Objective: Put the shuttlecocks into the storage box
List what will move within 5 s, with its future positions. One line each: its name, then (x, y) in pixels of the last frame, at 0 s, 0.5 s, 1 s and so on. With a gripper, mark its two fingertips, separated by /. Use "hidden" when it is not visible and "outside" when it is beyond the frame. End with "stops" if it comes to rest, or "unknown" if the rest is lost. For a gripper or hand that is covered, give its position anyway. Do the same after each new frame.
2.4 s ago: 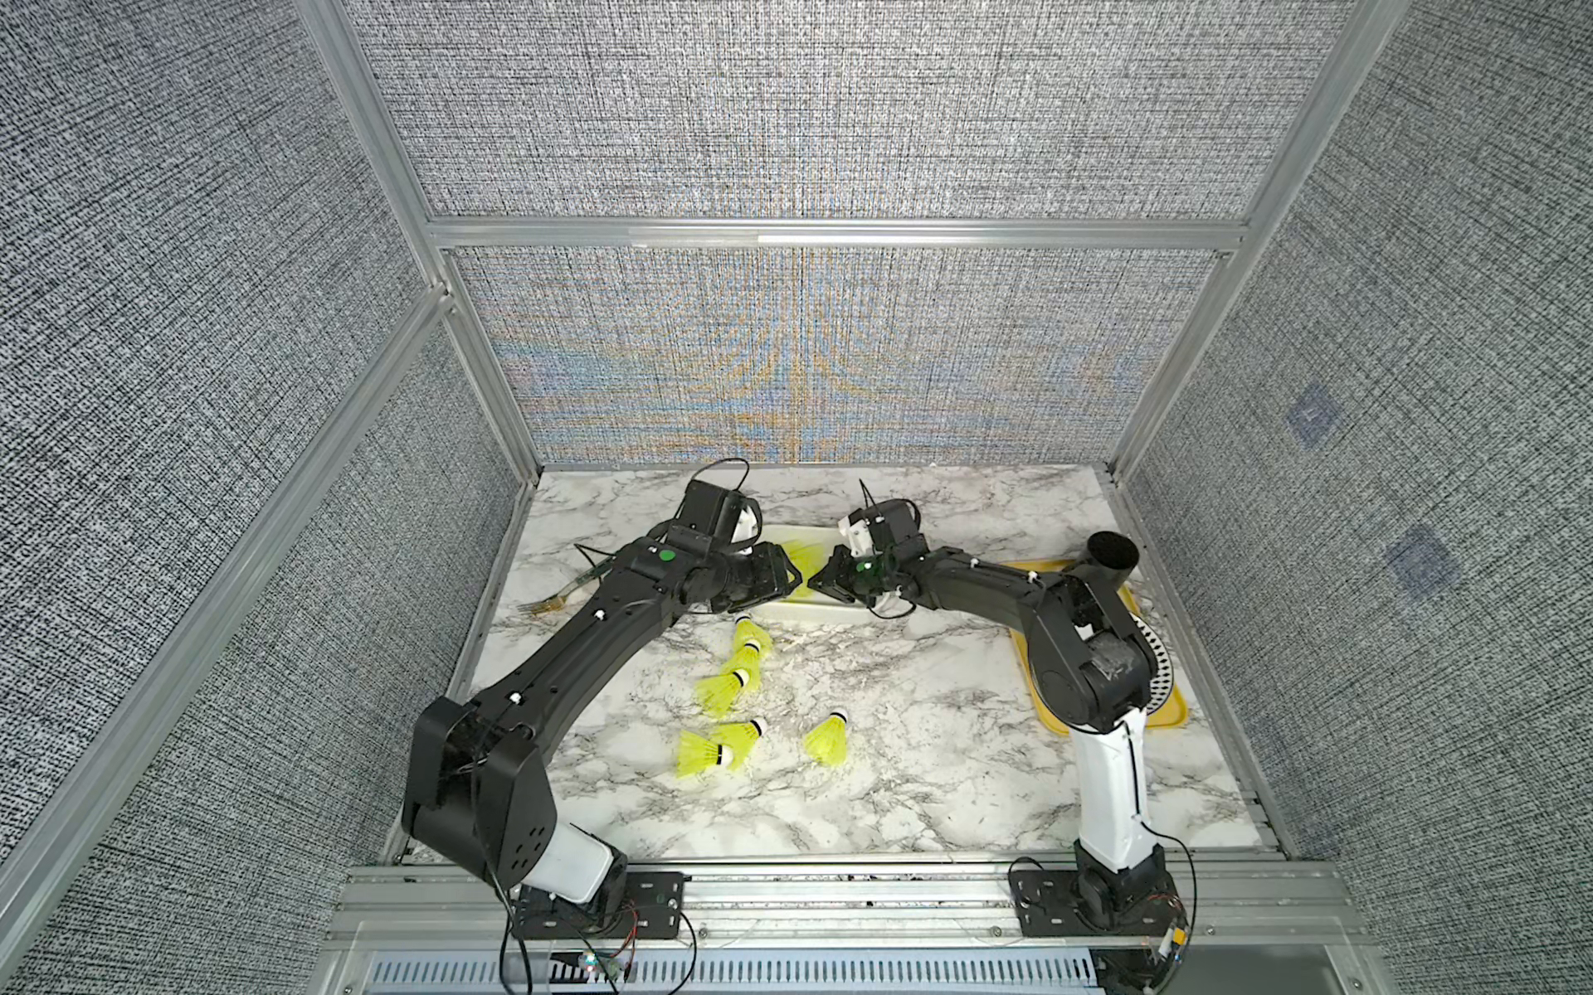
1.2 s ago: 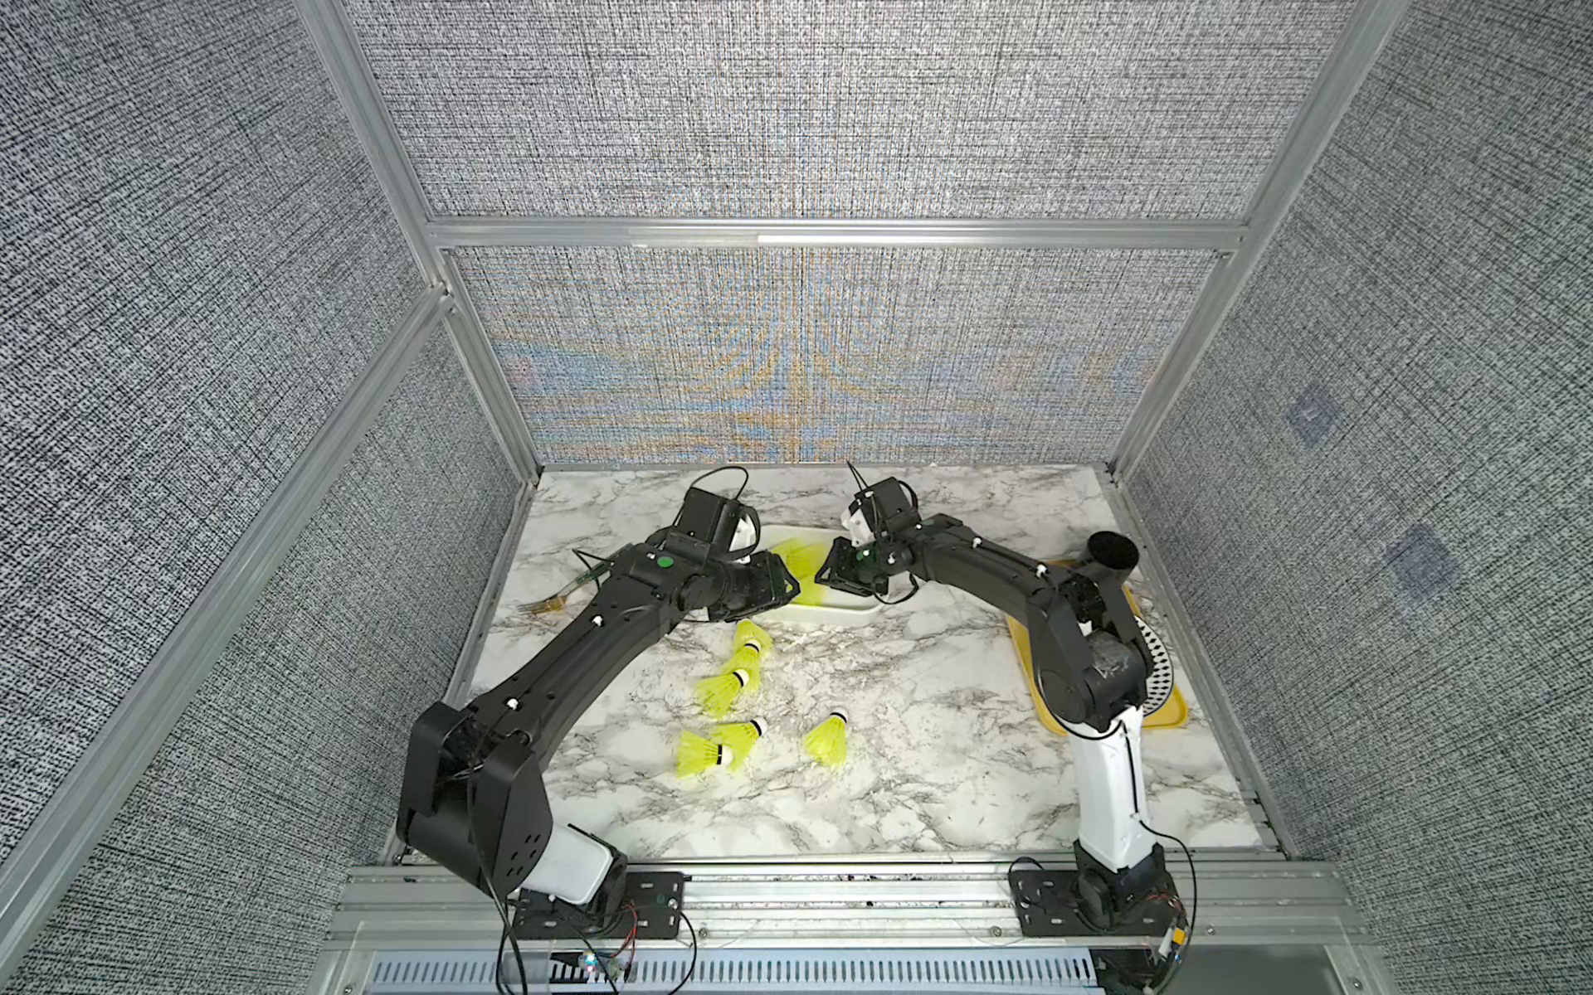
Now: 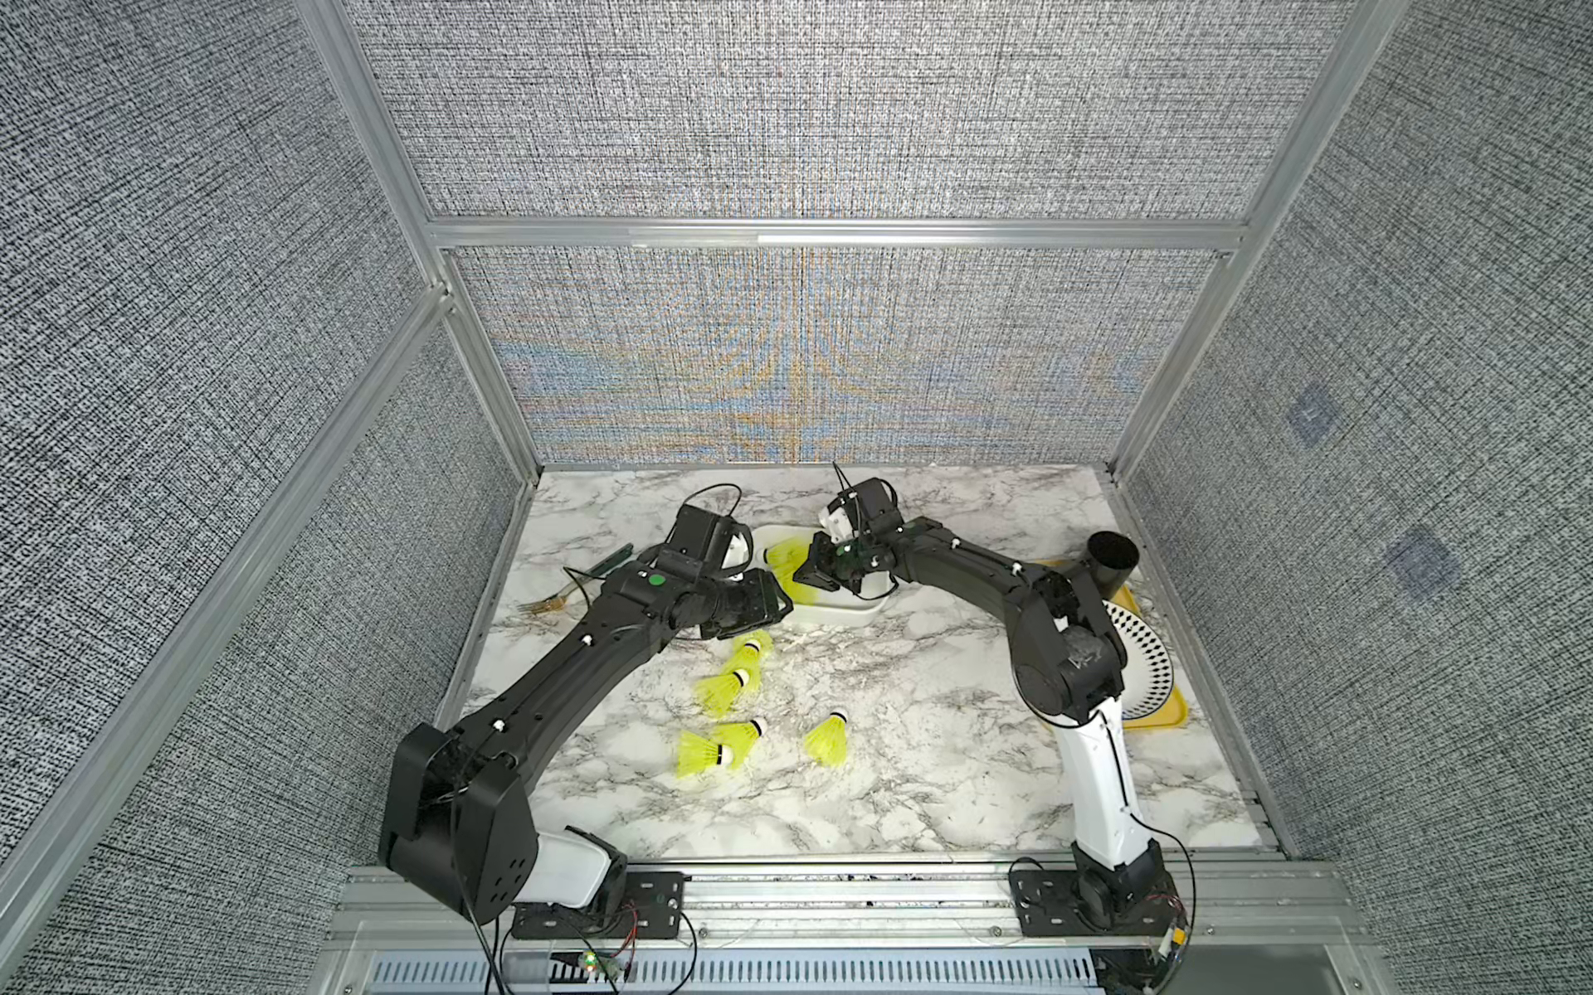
yellow shuttlecock: (826, 739) (826, 739) (826, 739) (826, 739) (826, 739) (826, 739) (826, 739) (852, 722) (865, 715) stops
robot's left gripper: (761, 615)/(791, 605) (758, 622)/(788, 613) (757, 624)/(787, 614) (746, 640)/(776, 631) (729, 667)/(760, 659) (697, 709)/(729, 700) (688, 716)/(721, 708) (699, 706)/(731, 698) (703, 699)/(735, 691) (712, 696)/(744, 688) (748, 707)/(775, 700)
robot's right gripper: (794, 577)/(795, 577) (788, 580)/(788, 580) (788, 571)/(797, 577) (808, 565)/(822, 570) (809, 642)/(826, 637) (799, 757)/(808, 747) (818, 761)/(829, 754) (855, 715)/(869, 714) (869, 702)/(883, 703) (879, 710)/(893, 714) (870, 706)/(877, 709)

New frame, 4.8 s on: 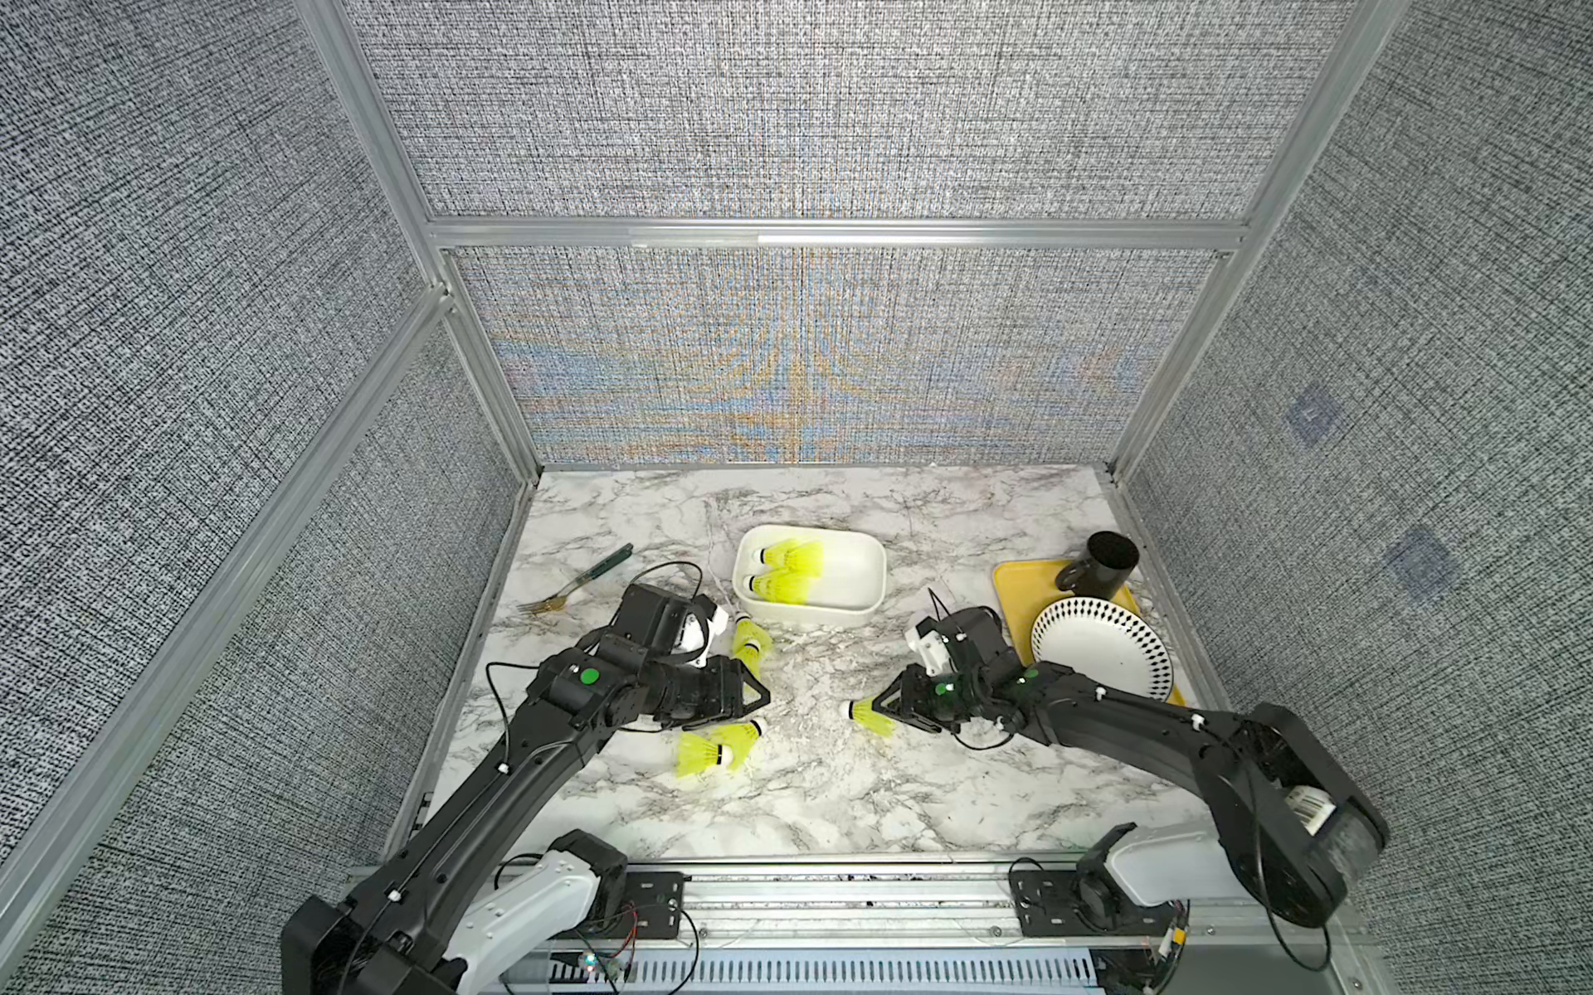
yellow shuttlecock: (869, 714) (869, 714) (874, 699) (866, 585) (841, 550) (845, 561) (837, 562) (822, 557) (813, 557) stops
robot's left gripper: (739, 705)/(768, 698) (769, 707)/(794, 699) (787, 700)/(813, 694) (768, 621)/(793, 609) (748, 582)/(773, 568) (749, 581)/(775, 568) (754, 584)/(779, 571) stops
robot's right gripper: (872, 707)/(883, 712) (869, 706)/(872, 708) (867, 689)/(867, 689) (861, 576)/(861, 576) (833, 538)/(833, 538) (837, 555)/(837, 555) (833, 556)/(833, 556) (821, 553)/(821, 553) (813, 548)/(813, 548) (806, 547)/(806, 547) (799, 546)/(799, 546)

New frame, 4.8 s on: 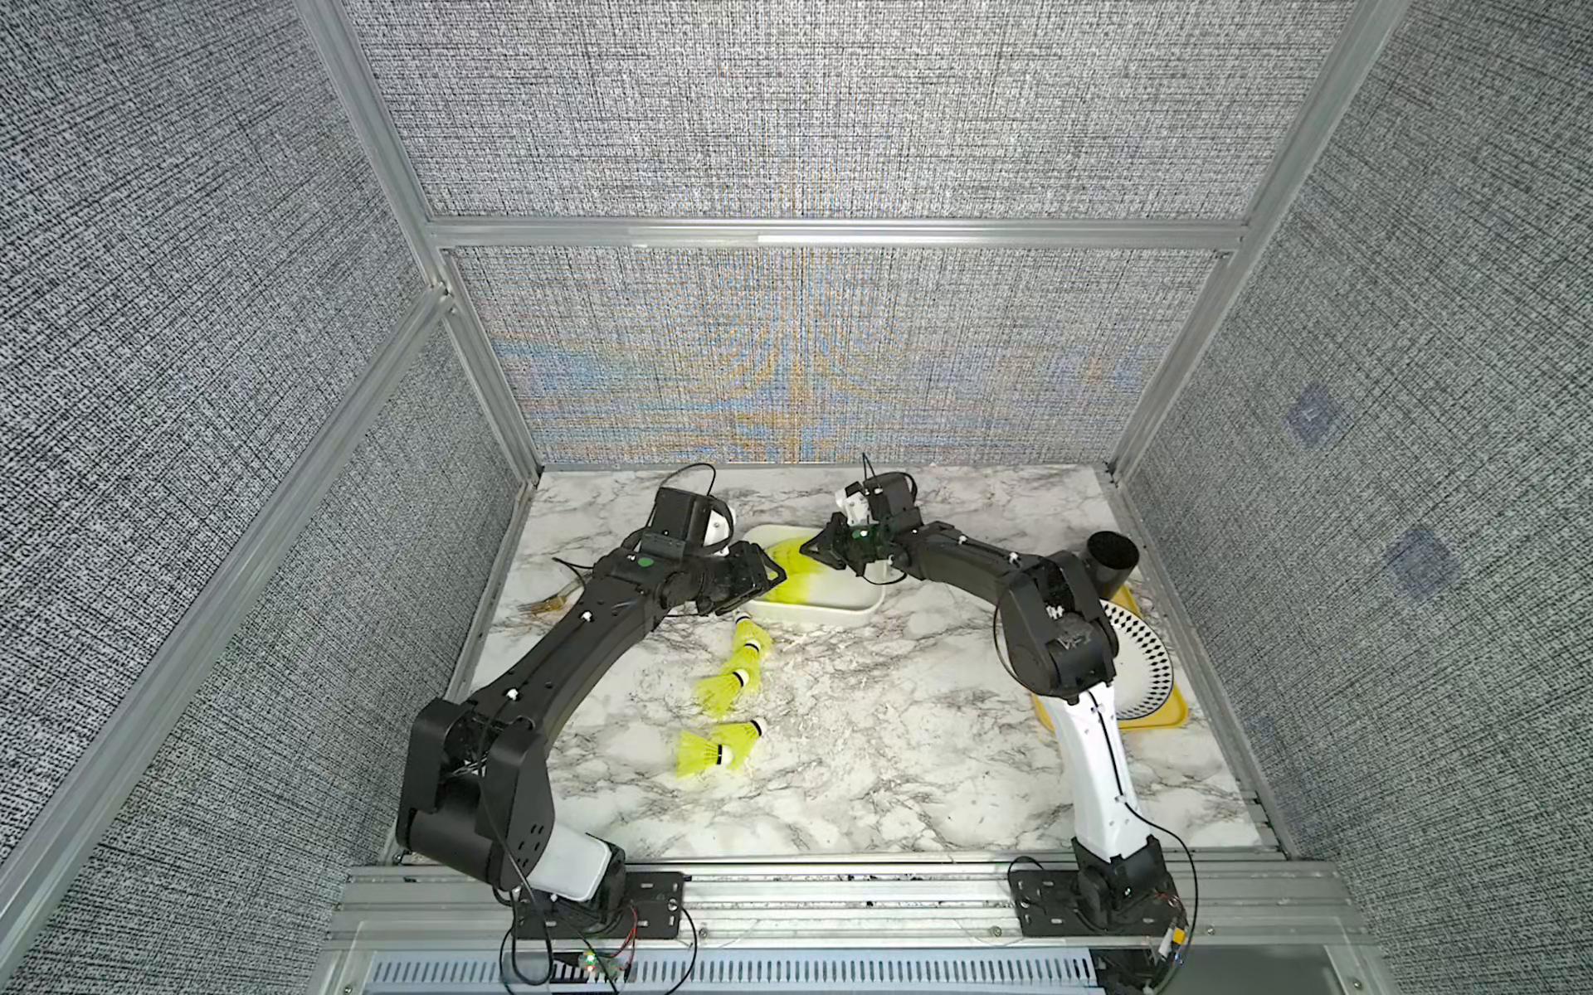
robot's left gripper: (759, 588)/(784, 575) (761, 590)/(787, 577) (761, 595)/(786, 582) (761, 598)/(787, 585) (761, 598)/(787, 585) (761, 597)/(787, 584) (748, 619)/(775, 607) (709, 664)/(738, 652) (665, 734)/(696, 720) (644, 760)/(674, 742) (653, 772)/(681, 753)
robot's right gripper: (801, 548)/(801, 548) (799, 551)/(799, 551) (799, 544)/(804, 548) (809, 548)/(815, 553) (815, 553)/(815, 553) (815, 548)/(819, 551) (827, 546)/(836, 552) (782, 607)/(795, 605) (725, 720)/(742, 709) (740, 746)/(761, 731) (715, 742)/(736, 726)

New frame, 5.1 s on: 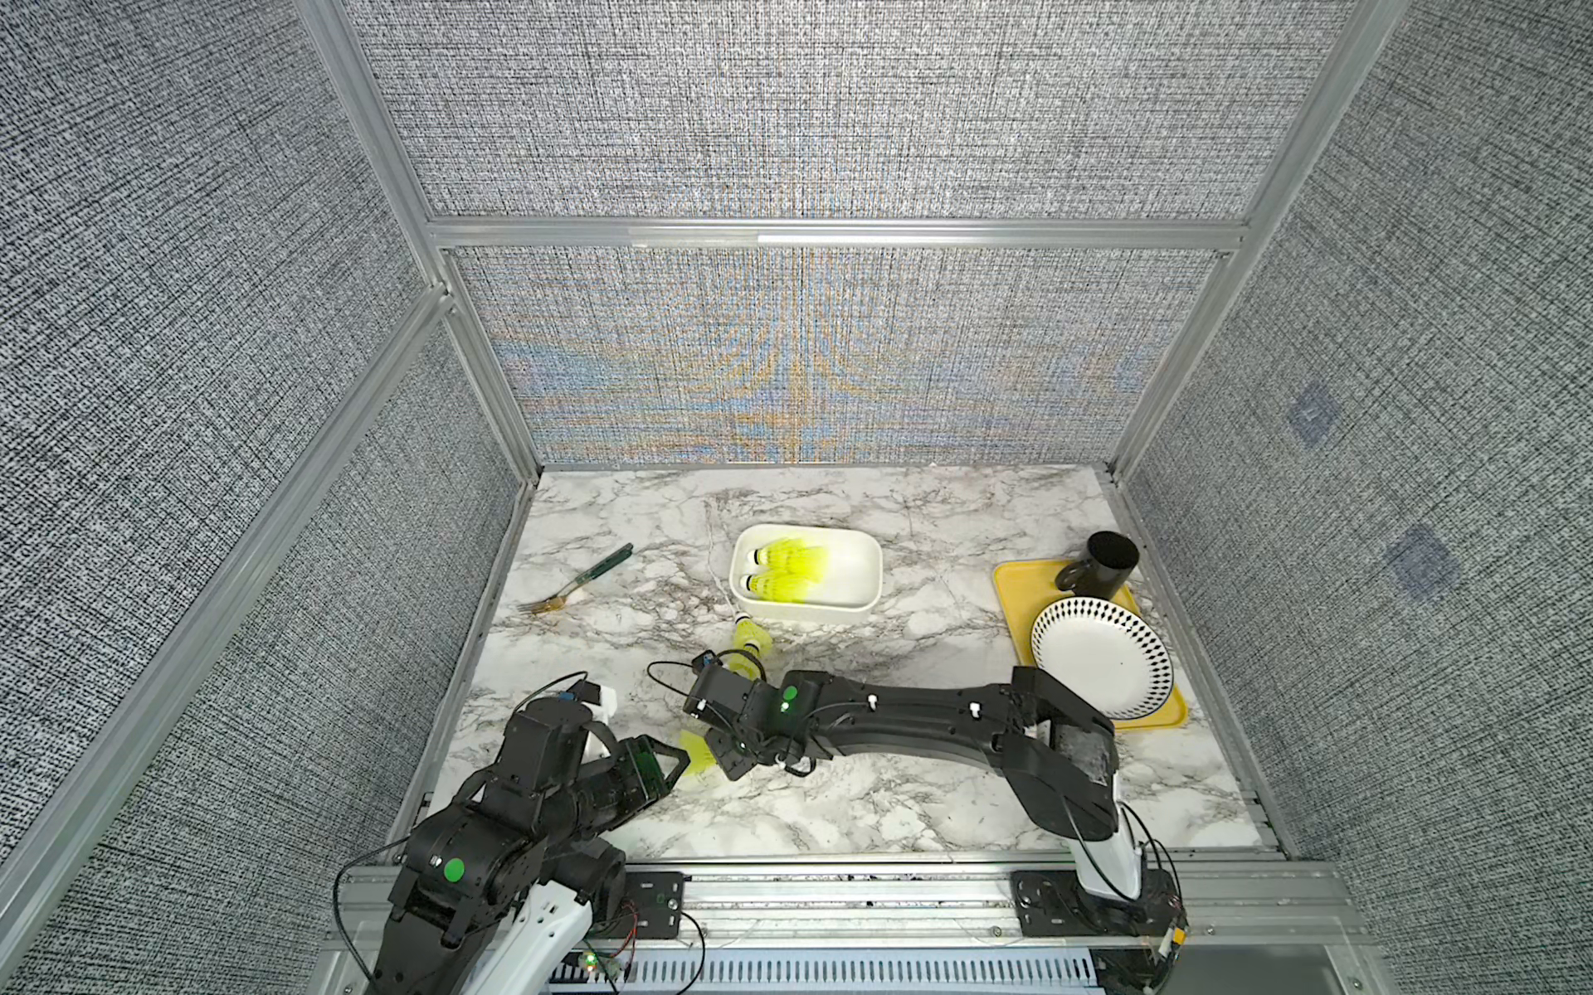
yellow shuttlecock: (699, 751) (727, 734) (782, 735) (837, 736) (870, 718) (874, 692) (874, 684) (874, 684) (884, 622) (856, 608) (829, 595)
robot's left gripper: (660, 776)/(687, 758) (666, 782)/(692, 764) (671, 770)/(697, 751) (677, 761)/(702, 743) (685, 754)/(710, 736) (706, 750)/(730, 732) (745, 735)/(770, 721) (749, 731)/(773, 716) (759, 681)/(784, 666) (741, 626)/(767, 609) (739, 628)/(765, 612)
robot's right gripper: (722, 744)/(742, 729) (761, 717)/(773, 710) (819, 692)/(820, 692) (833, 684)/(838, 682) (834, 688)/(846, 687) (892, 680)/(910, 689) (879, 667)/(894, 677) (882, 675)/(882, 675) (886, 610)/(886, 610) (845, 561)/(845, 561) (822, 580)/(822, 580)

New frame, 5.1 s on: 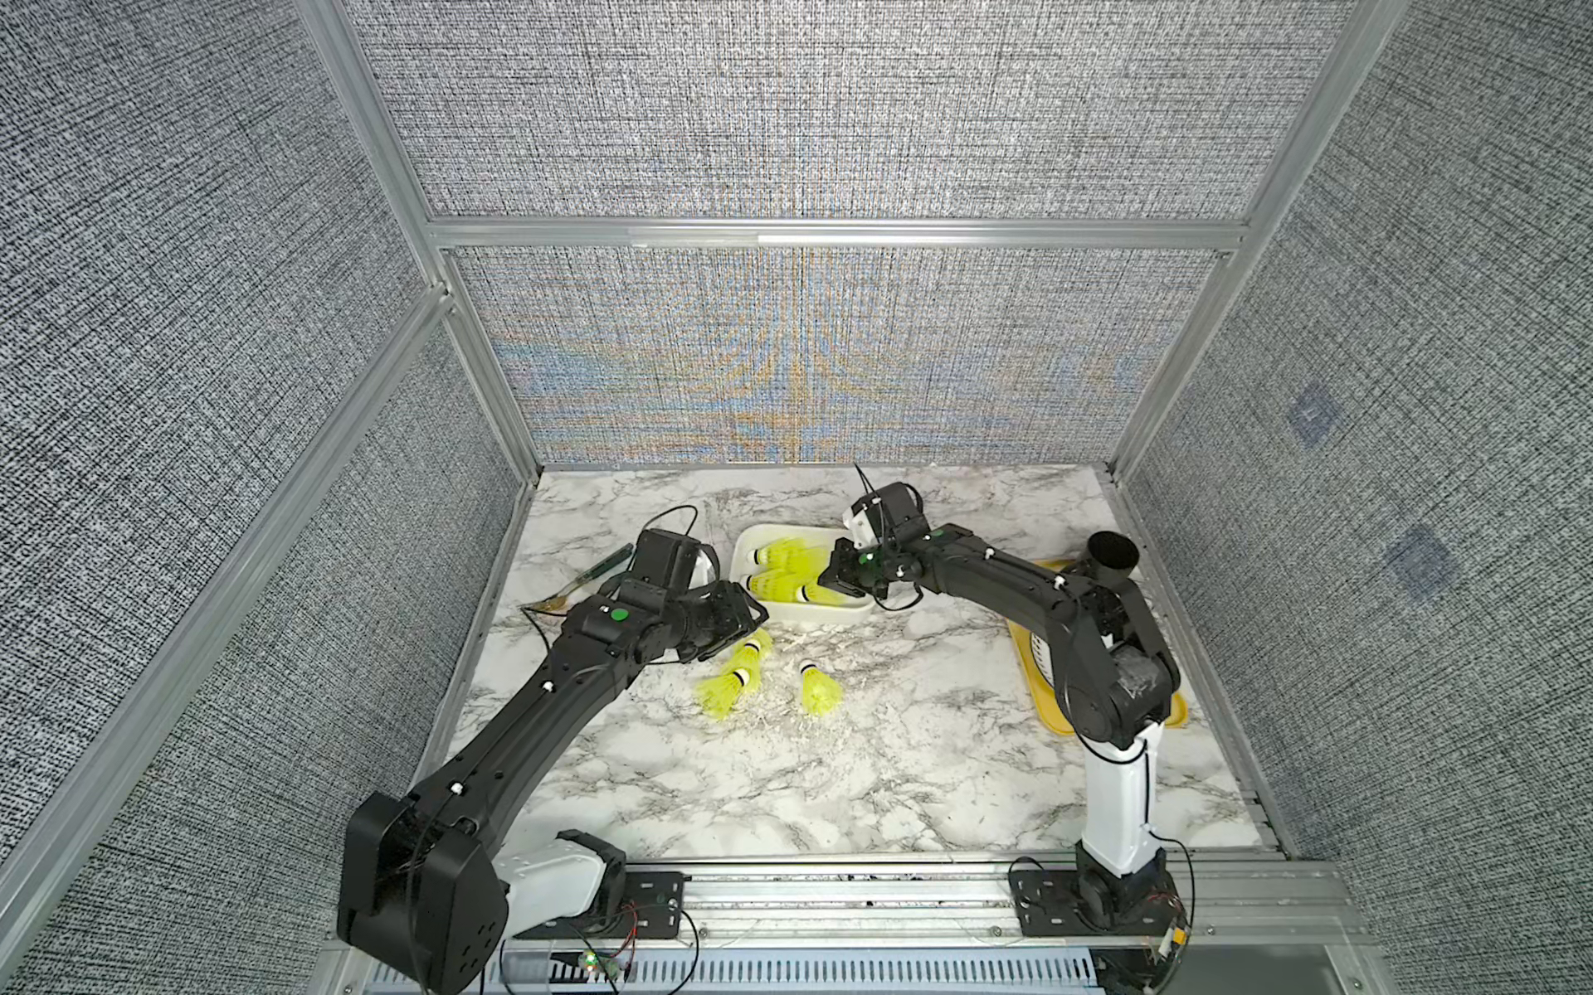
yellow shuttlecock: (824, 592) (814, 590) (806, 590) (804, 588) (800, 588) (794, 590) stops
robot's right gripper: (819, 581)/(820, 581) (806, 578)/(807, 579) (800, 583)/(800, 583) (797, 584)/(797, 584) (789, 576)/(789, 576) (785, 582)/(788, 584) (780, 565)/(790, 572) (787, 577)/(796, 584) (791, 586)/(791, 586) (786, 581)/(786, 581) (781, 574)/(792, 582)

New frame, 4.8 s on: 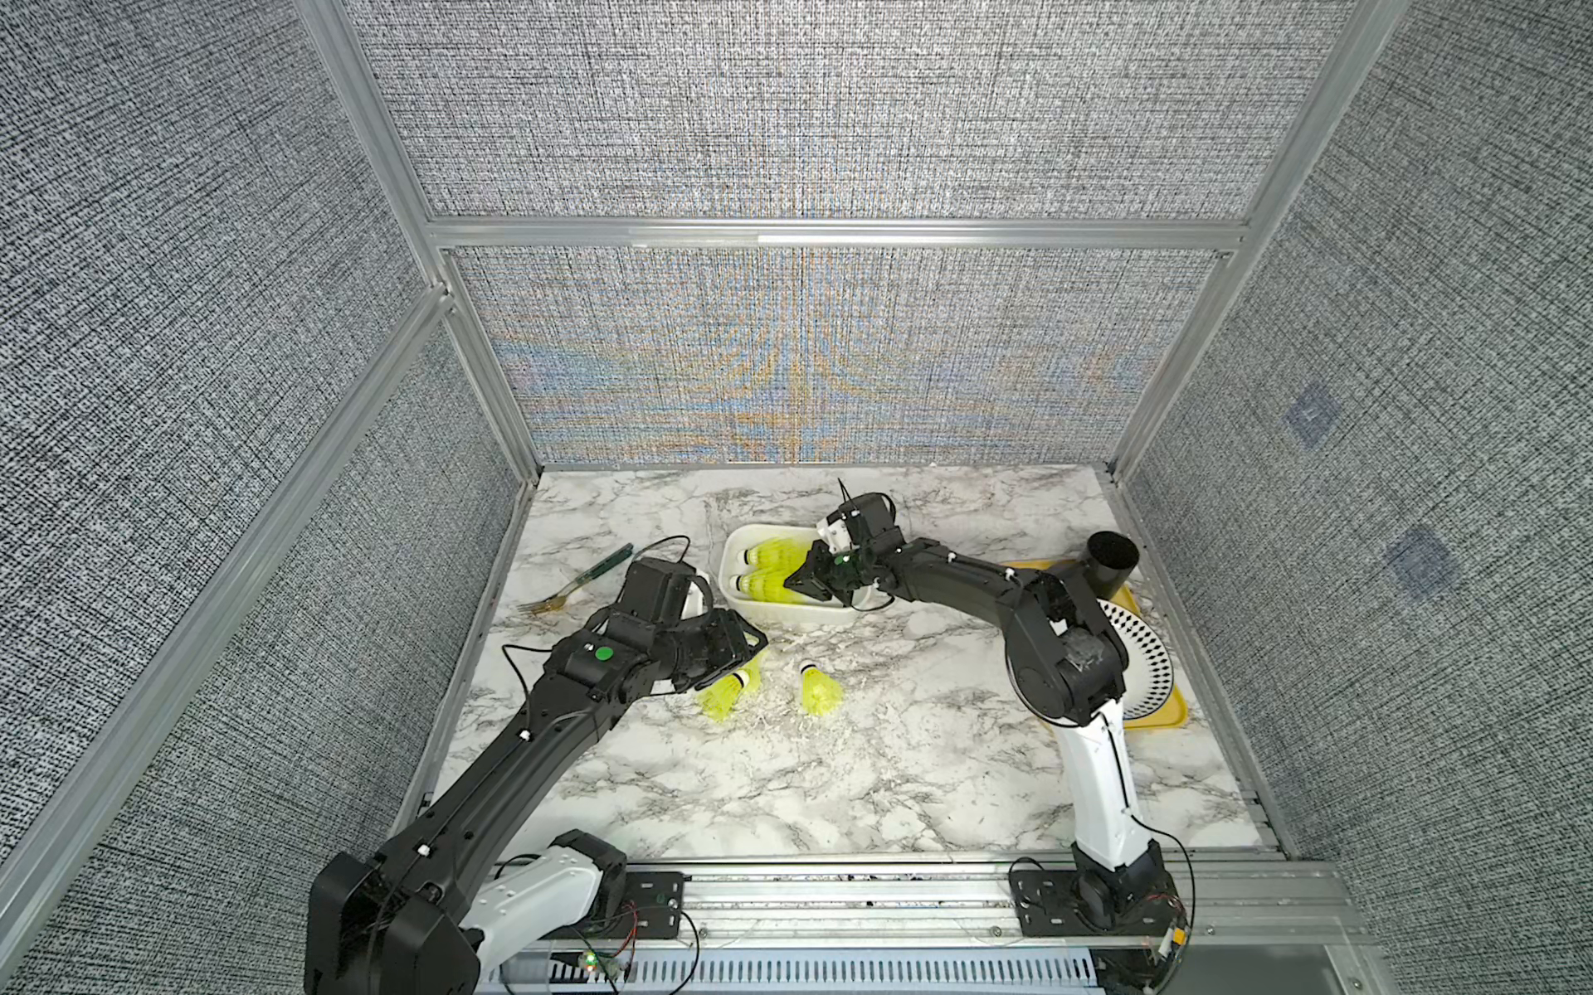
yellow shuttlecock: (816, 689) (816, 689) (816, 689) (816, 689) (816, 689) (816, 689) (817, 689) (818, 686) (825, 667) (857, 600) (860, 552)
robot's left gripper: (740, 655)/(765, 640) (740, 655)/(765, 640) (742, 659)/(768, 644) (747, 699)/(774, 688) (732, 746)/(760, 736) (726, 755)/(753, 745) (727, 752)/(754, 742) (728, 750)/(756, 740) (733, 740)/(760, 729) (750, 701)/(777, 690) (771, 641)/(798, 629)
robot's right gripper: (785, 583)/(785, 584) (782, 572)/(803, 585) (802, 576)/(826, 588) (820, 646)/(843, 662) (820, 693)/(836, 713) (805, 685)/(813, 698) (808, 683)/(811, 689) (809, 677)/(810, 677) (805, 657)/(805, 657) (847, 602)/(847, 603) (854, 551)/(855, 551)

